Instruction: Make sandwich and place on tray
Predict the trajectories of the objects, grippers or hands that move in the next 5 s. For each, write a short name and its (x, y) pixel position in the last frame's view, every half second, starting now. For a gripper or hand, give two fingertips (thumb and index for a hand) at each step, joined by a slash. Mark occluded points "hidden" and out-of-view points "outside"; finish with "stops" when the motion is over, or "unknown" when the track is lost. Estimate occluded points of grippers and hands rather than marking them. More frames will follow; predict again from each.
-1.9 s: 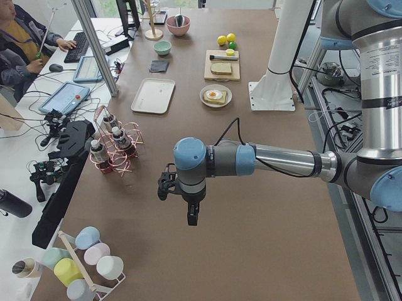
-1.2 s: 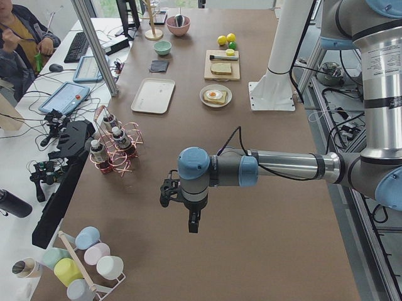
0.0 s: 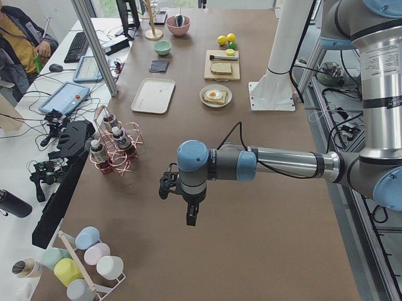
hand on the left: outside outside (41, 58)/(44, 61) (38, 57)/(41, 61) (34, 57)/(38, 61) (34, 58)/(37, 62) (36, 59)/(40, 64) (34, 60)/(38, 64) (33, 60)/(37, 65) stops
robot's left gripper: (193, 223)/(197, 200) (192, 221)/(196, 198) (192, 220)/(196, 198) (191, 219)/(196, 196) (191, 217)/(195, 195) (194, 219)/(198, 196) (195, 219)/(199, 197) (195, 218)/(198, 196) (194, 215)/(198, 193) (193, 214)/(196, 192) (191, 213)/(195, 191)
robot's right gripper: (204, 9)/(203, 4) (205, 9)/(203, 3) (205, 9)/(203, 4) (205, 9)/(203, 4) (205, 10)/(203, 4) (205, 11)/(203, 6) (204, 14)/(202, 9) (205, 23)/(204, 19) (209, 40)/(209, 37) (215, 57)/(216, 54) (218, 64)/(219, 60)

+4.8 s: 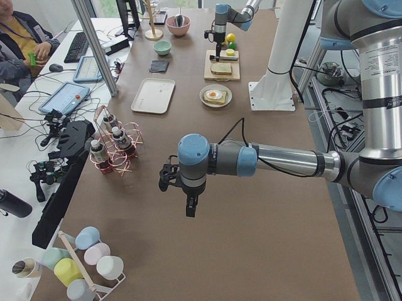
plain bread slice: (221, 68) (221, 68) (221, 68) (221, 68) (221, 68) (219, 69) (216, 71) (216, 76) (218, 85) (217, 91) (216, 92)
hand on the left: (31, 60)/(35, 66) (32, 61)/(36, 67) (31, 61)/(35, 66) (29, 59)/(33, 65) (27, 58)/(31, 64) (22, 41)/(25, 43) (17, 20)/(19, 19) (18, 13)/(21, 10) (28, 24)/(35, 22) (30, 32)/(34, 35) (34, 44)/(38, 47)
hand on the right: (35, 51)/(37, 58) (34, 52)/(37, 59) (34, 53)/(39, 60) (35, 55)/(40, 61) (36, 56)/(42, 63) stops
robot's right gripper: (218, 63)/(218, 59) (219, 65)/(219, 61) (220, 66)/(220, 63) (220, 68)/(220, 64) (220, 67)/(220, 66) (219, 66)/(219, 65) (216, 65)/(216, 65) (216, 71)/(216, 71) (218, 82)/(218, 82) (217, 85)/(217, 85) (215, 86)/(215, 86)

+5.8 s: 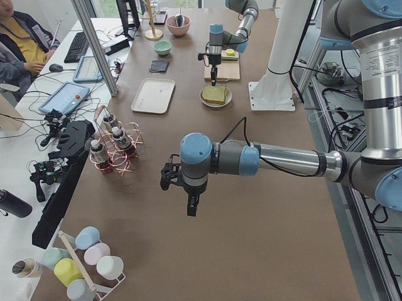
robot's left gripper: (193, 212)/(196, 190) (191, 202)/(193, 180) (189, 177)/(191, 157) (191, 141)/(191, 125) (200, 117)/(198, 103) (208, 109)/(206, 98) (208, 109)/(208, 100) (209, 110)/(209, 104) (211, 109)/(211, 105) (213, 108)/(213, 105) (214, 110)/(214, 108)
robot's right gripper: (213, 88)/(214, 88) (209, 85)/(211, 83) (203, 70)/(206, 68) (199, 54)/(202, 52) (201, 41)/(202, 39) (205, 32)/(205, 28) (207, 28)/(207, 25) stops

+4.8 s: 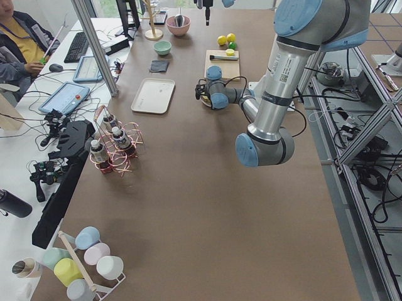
plain bread slice: (214, 93) hidden hidden hidden hidden hidden hidden (151, 92) stops
round white plate: (215, 96) (216, 94) (217, 92) (201, 91) (183, 90) (165, 90) (159, 91) (154, 93) stops
robot's left gripper: (213, 110)/(213, 108) (214, 109)/(214, 108) (215, 103)/(215, 103) (206, 102)/(206, 102) (184, 100)/(185, 100) (163, 101)/(163, 100) (153, 102)/(153, 102) (151, 104)/(151, 103) stops

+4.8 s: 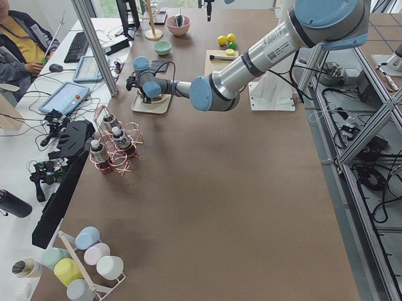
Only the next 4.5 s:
hand on the right: (46, 56)/(46, 61) (46, 56)/(46, 61) (46, 57)/(46, 62) (44, 57)/(45, 63) (42, 58)/(44, 64) (47, 51)/(52, 53) (53, 42)/(62, 41) (59, 41)/(68, 38) (64, 43)/(72, 39) (64, 43)/(73, 40)
robot's left gripper: (150, 104)/(150, 103) (149, 107)/(150, 99) (152, 109)/(154, 100) (170, 121)/(172, 111) (182, 146)/(186, 134) (180, 179)/(189, 163) (188, 213)/(198, 193) (200, 228)/(209, 205) stops
robot's right gripper: (209, 23)/(210, 21) (209, 23)/(210, 21) (209, 23)/(209, 21) (209, 22)/(209, 20) (210, 21)/(210, 17) (211, 13)/(209, 8) (210, 9)/(208, 4) stops

